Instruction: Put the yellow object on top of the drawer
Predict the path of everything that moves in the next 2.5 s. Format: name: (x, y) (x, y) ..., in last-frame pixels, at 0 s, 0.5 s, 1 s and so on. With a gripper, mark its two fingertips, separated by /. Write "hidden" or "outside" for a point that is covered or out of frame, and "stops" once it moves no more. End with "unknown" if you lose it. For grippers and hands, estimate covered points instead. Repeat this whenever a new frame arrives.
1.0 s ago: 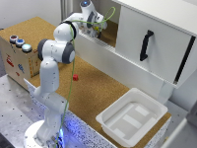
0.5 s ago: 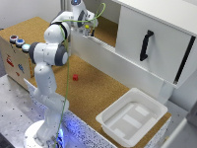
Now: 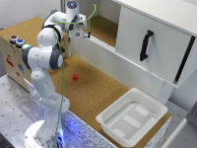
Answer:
gripper: (76, 30)/(72, 29) (63, 30)/(59, 31) (53, 33)/(49, 34) (49, 33)/(46, 34) (51, 29)/(44, 33) (56, 28)/(48, 32)

